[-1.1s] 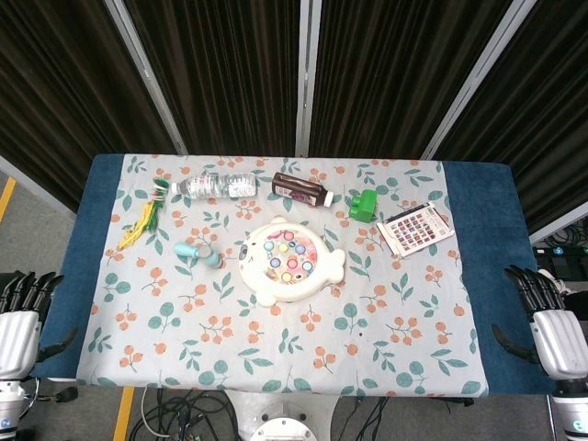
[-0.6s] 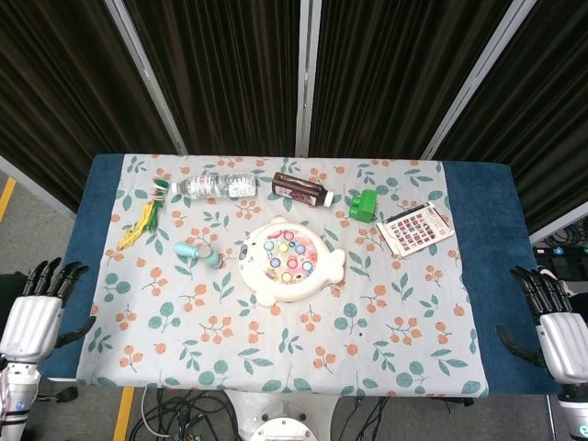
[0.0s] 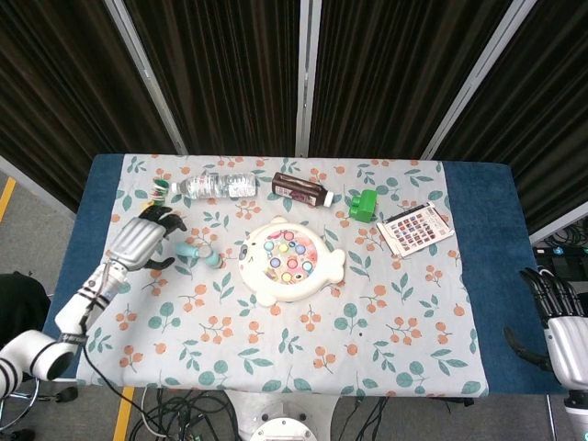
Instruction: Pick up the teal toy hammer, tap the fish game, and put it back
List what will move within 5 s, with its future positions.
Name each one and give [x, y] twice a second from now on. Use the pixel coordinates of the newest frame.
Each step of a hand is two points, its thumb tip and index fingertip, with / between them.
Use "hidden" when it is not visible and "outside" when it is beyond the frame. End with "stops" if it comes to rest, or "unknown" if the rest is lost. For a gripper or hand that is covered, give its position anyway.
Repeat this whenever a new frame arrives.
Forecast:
teal toy hammer: [199, 255] [199, 255] [199, 255] [199, 255] [199, 253] [196, 251] [202, 244] [222, 247] [244, 241] [260, 241] [265, 240]
left robot hand: [174, 259]/[186, 230] [196, 262]/[205, 240] [203, 265]/[211, 244] [203, 263]/[210, 244] [203, 261]/[207, 243] [200, 259]/[203, 243] [204, 252]/[209, 235] [224, 253]/[228, 238] [244, 247]/[249, 232] [259, 245]/[265, 231] [263, 244]/[269, 230]

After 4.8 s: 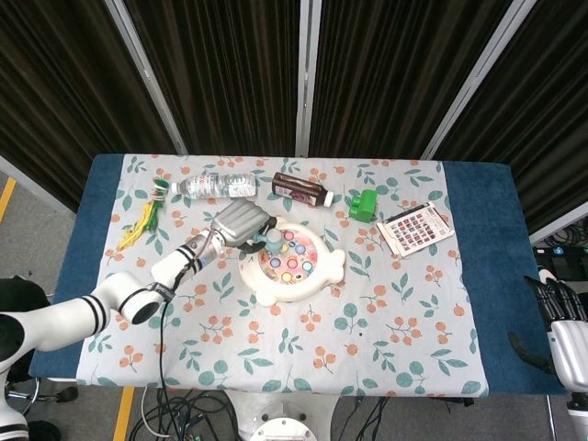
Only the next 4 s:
teal toy hammer: [266, 241] [264, 240] [262, 237] [256, 232] [209, 242] [200, 253] stops
left robot hand: [265, 244]/[270, 230] [262, 244]/[268, 230] [261, 242]/[266, 227] [255, 236]/[261, 220] [214, 248]/[215, 232] [205, 259]/[207, 244] [201, 263]/[208, 246] [194, 261]/[204, 231] [190, 259]/[201, 221]

